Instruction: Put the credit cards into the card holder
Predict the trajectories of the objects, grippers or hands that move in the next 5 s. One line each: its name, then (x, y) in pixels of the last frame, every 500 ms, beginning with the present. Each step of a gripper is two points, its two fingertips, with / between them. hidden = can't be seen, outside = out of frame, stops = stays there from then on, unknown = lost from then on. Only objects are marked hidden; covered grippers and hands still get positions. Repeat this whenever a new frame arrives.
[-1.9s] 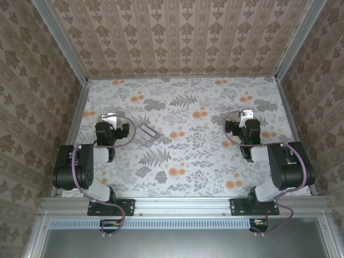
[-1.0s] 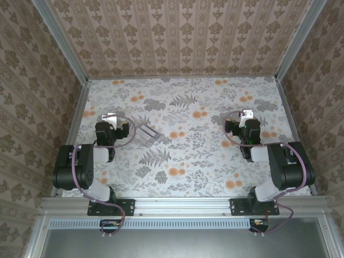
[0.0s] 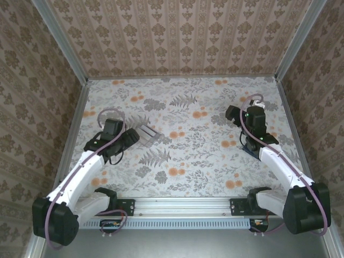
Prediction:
clear plastic card tray: (145, 135) (145, 135) (145, 135) (158, 134) (182, 126) (182, 124) stops
navy blue card holder: (255, 148) (255, 148) (255, 148) (255, 148) (255, 148) (246, 148) (236, 148) (225, 150) (215, 152) (193, 156) (191, 156)
robot's left gripper: (122, 145)/(134, 136) (127, 146)/(136, 139) (134, 144)/(139, 140) (146, 137)/(147, 137) (170, 125)/(170, 125) (168, 118)/(175, 118) (143, 124)/(152, 123) (145, 133)/(154, 132) (159, 141)/(169, 143) (165, 154)/(173, 154) (174, 160)/(180, 160)
robot's right gripper: (232, 108)/(248, 116) (229, 111)/(245, 118) (229, 113)/(245, 120) (231, 114)/(247, 122) (241, 122)/(255, 135) (254, 142)/(267, 157) (218, 142)/(233, 151) (223, 135)/(238, 143) (213, 145)/(225, 148) (184, 149)/(197, 152) (193, 153)/(203, 157)

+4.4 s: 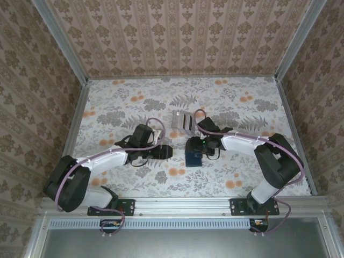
navy blue card holder: (193, 156) (192, 156) (190, 156) (188, 156) (184, 154) (177, 150) (175, 150) (175, 150) (175, 151) (178, 154) (181, 157)
robot's left gripper: (164, 153)/(172, 153) (173, 156)/(179, 156) (177, 161)/(182, 160) (179, 159)/(183, 157) (167, 159)/(172, 156) (170, 152)/(173, 150) (169, 151)/(169, 151) (168, 153)/(168, 153) (170, 151)/(170, 151) (171, 153)/(171, 153) (174, 162)/(177, 160)
robot's right gripper: (188, 148)/(201, 151) (192, 147)/(202, 151) (188, 156)/(195, 159) (185, 157)/(189, 160) (183, 155)/(184, 156) (175, 151)/(176, 152) (177, 153)/(183, 155) (173, 154)/(179, 153) (176, 153)/(182, 152) (182, 151)/(182, 150) (194, 158)/(194, 158)

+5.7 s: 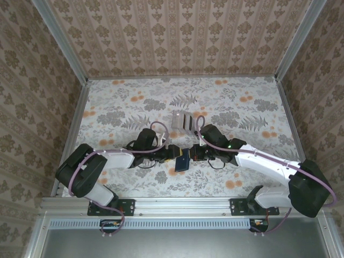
navy blue card holder: (183, 160) (183, 160) (180, 160) (183, 160) (184, 161) (184, 161) (185, 161) (186, 160) (189, 159) stops
robot's right gripper: (190, 154)/(191, 154) (187, 151)/(187, 151) (185, 150)/(185, 150) (195, 156)/(195, 156) (195, 156)/(196, 157) (196, 157)/(198, 157) (188, 155)/(199, 154) (178, 161)/(189, 160) (177, 160)/(188, 161) (179, 159)/(186, 160) (182, 160)/(188, 161)

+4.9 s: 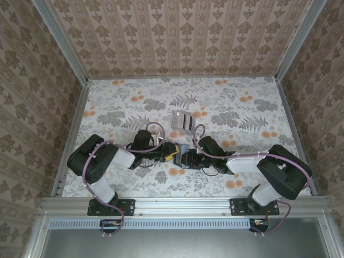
clear plastic card tray: (183, 122) (183, 122) (183, 122) (183, 122) (183, 122) (183, 122) (183, 122) (183, 122) (183, 122) (185, 122) (191, 123)
robot's left gripper: (175, 155)/(179, 151) (171, 156)/(172, 155) (169, 157)/(172, 156) (164, 151)/(168, 149) (157, 148)/(161, 145) (156, 148)/(161, 145) (158, 148)/(165, 145) (165, 150)/(173, 148) (171, 155)/(181, 154) (171, 157)/(181, 156) (170, 159)/(180, 158)
robot's right gripper: (181, 159)/(187, 160) (189, 156)/(199, 157) (198, 154)/(209, 154) (185, 154)/(193, 153) (180, 160)/(194, 157) (180, 151)/(196, 148) (185, 135)/(199, 134) (180, 119)/(195, 118) (177, 116)/(194, 115) (181, 118)/(197, 116) (188, 117)/(200, 115)

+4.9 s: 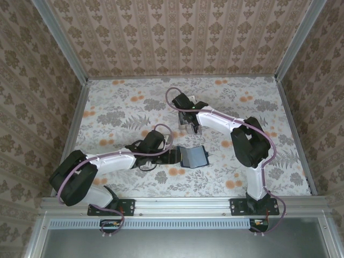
clear plastic card tray: (190, 123) (195, 123) (198, 122) stops
orange credit card: hidden hidden hidden hidden (195, 151) (193, 159) (190, 158) (190, 156) (189, 154) stops
robot's left gripper: (170, 159)/(180, 158) (171, 159)/(180, 158) (170, 160)/(180, 159) (169, 159)/(176, 158) (167, 160)/(173, 159) stops
robot's right gripper: (187, 117)/(200, 115) (192, 117)/(198, 116) (195, 116)/(196, 116) (195, 116)/(195, 116) (198, 151)/(198, 151) (193, 154)/(193, 154) (193, 154)/(193, 154) (193, 151)/(193, 151) (191, 149)/(192, 150) (189, 148)/(190, 149) (186, 148)/(188, 149)

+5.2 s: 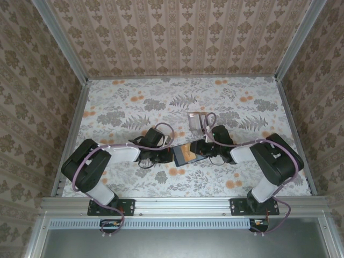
orange credit card: (188, 152) (189, 153) (183, 155) stops
robot's right gripper: (188, 148)/(191, 150) (193, 152)/(194, 152) (187, 153)/(187, 153) (189, 154)/(191, 154) (187, 156)/(187, 156) (190, 151)/(193, 150) (194, 156)/(199, 155) (194, 154)/(200, 154) (195, 155)/(200, 155) (197, 153)/(198, 153) (192, 155)/(195, 154)

